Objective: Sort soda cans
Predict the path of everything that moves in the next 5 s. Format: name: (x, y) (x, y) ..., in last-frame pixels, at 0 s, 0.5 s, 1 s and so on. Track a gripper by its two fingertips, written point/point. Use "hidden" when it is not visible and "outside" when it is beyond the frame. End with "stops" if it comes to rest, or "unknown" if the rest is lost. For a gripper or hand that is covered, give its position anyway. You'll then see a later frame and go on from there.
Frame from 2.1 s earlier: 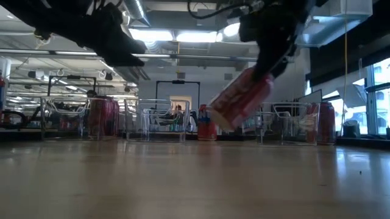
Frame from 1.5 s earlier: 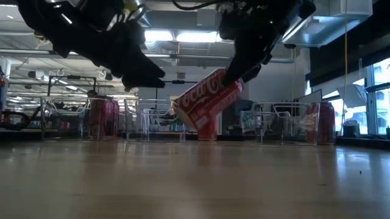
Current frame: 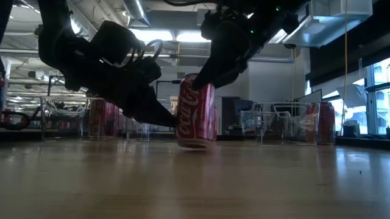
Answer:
red Coca-Cola can: (196, 111) (191, 112) (188, 112) (186, 112) (186, 112) (186, 112) (186, 112) (186, 112) (187, 112) (190, 111) (192, 112)
robot's left gripper: (178, 127)/(178, 125) (171, 118)/(171, 117) (169, 86)/(165, 77) (168, 84)/(162, 72) (174, 73)/(170, 59) (195, 65)/(194, 49) (198, 55)/(196, 38) (197, 59)/(196, 39) (196, 84)/(196, 70) (201, 87)/(200, 73) (201, 76)/(198, 58)
robot's right gripper: (194, 86)/(197, 93) (193, 88)/(195, 96) (191, 86)/(196, 98) (187, 79)/(191, 92) (194, 60)/(197, 76) (233, 30)/(230, 49) (244, 58)/(238, 72) stops

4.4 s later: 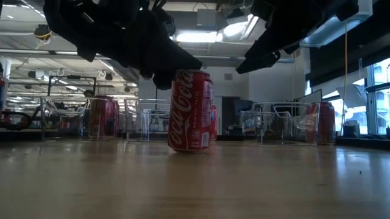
red Coca-Cola can: (190, 111) (191, 112) (193, 112) (194, 113) (150, 81) (113, 59) (99, 76) (87, 90) (86, 97) (85, 104) (80, 106)
robot's left gripper: (201, 89)/(199, 74) (201, 75)/(199, 57) (201, 95)/(201, 84) (201, 96)/(201, 88) (169, 45)/(174, 37) (108, 44)/(123, 50) (92, 61)/(109, 67) (86, 78)/(104, 83) (82, 92)/(100, 95) (82, 95)/(100, 98) (79, 90)/(96, 93)

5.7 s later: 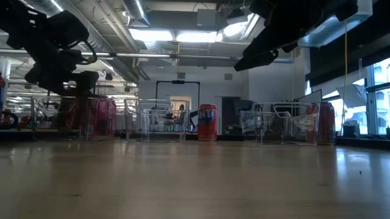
red Coca-Cola can: (73, 109) (70, 114) (69, 116) stops
robot's left gripper: (69, 95)/(87, 98) (69, 96)/(88, 99) (69, 95)/(90, 99) (98, 69)/(113, 67) (134, 45)/(135, 31) (144, 57)/(142, 44) stops
robot's right gripper: (243, 56)/(236, 69) (243, 55)/(235, 69) (243, 55)/(235, 69) (243, 56)/(237, 71) (261, 65)/(256, 79) (285, 55)/(296, 60) (285, 75)/(303, 73) (291, 83)/(312, 80) (289, 95)/(309, 92) (294, 103)/(314, 97) (300, 110)/(320, 101)

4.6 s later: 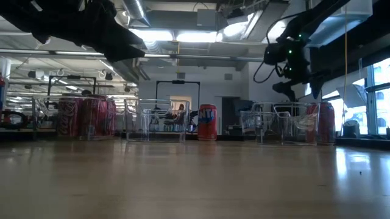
red Coca-Cola can: (313, 123) (313, 123) (313, 123) (312, 123) (310, 123) (307, 122) (307, 122) (307, 122) (307, 122) (307, 122) (291, 108)
robot's right gripper: (296, 106)/(316, 99) (301, 110)/(321, 101) (304, 117)/(324, 106) (300, 117)/(319, 108) (296, 117)/(314, 110) (292, 112)/(310, 106) (296, 108)/(315, 100) (295, 113)/(316, 106) (296, 117)/(316, 110) (296, 119)/(313, 113) (294, 104)/(310, 99)

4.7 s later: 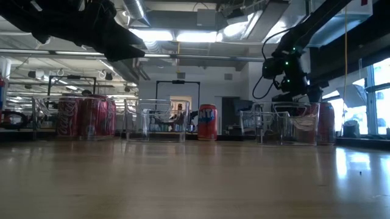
red Coca-Cola can: (307, 122) (281, 99) (256, 76) (230, 52) (203, 44) (188, 89) (185, 110) (192, 108) (186, 112) stops
robot's left gripper: (145, 54)/(143, 43) (145, 55)/(143, 43) (144, 57)/(142, 45) (144, 58)/(142, 46) (140, 65)/(134, 49) (137, 64)/(129, 46) (137, 84)/(129, 69) (139, 89)/(132, 75) (140, 86)/(133, 72) (161, 58)/(151, 38) (192, 68)/(186, 52)
robot's right gripper: (297, 118)/(313, 112) (288, 92)/(303, 88) (263, 64)/(277, 63) (228, 41)/(239, 45) (208, 26)/(209, 39) (195, 66)/(195, 75) (190, 89)/(190, 91) (196, 88)/(193, 90) (186, 82)/(185, 86) (236, 19)/(227, 39) (249, 88)/(245, 97)

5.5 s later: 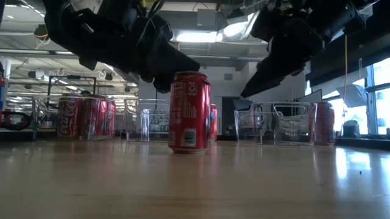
red Coca-Cola can: (190, 113) (189, 111) (190, 113) (191, 113) (187, 96) (155, 56) (122, 58) (104, 74) (89, 89) (88, 102) (88, 108)
robot's left gripper: (200, 92)/(198, 78) (200, 86)/(194, 69) (201, 79)/(196, 61) (200, 103)/(197, 91) (199, 80)/(199, 68) (152, 43)/(161, 37) (118, 51)/(132, 52) (94, 67)/(110, 71) (86, 81)/(103, 84) (83, 95)/(101, 96) (84, 102)/(103, 102)
robot's right gripper: (246, 88)/(242, 96) (245, 87)/(242, 95) (245, 87)/(241, 95) (244, 87)/(241, 95) (244, 87)/(241, 95) (240, 85)/(239, 93) (231, 88)/(232, 92) (229, 103)/(229, 102) (228, 102)/(229, 102) (226, 100)/(227, 100) (226, 100)/(227, 100)

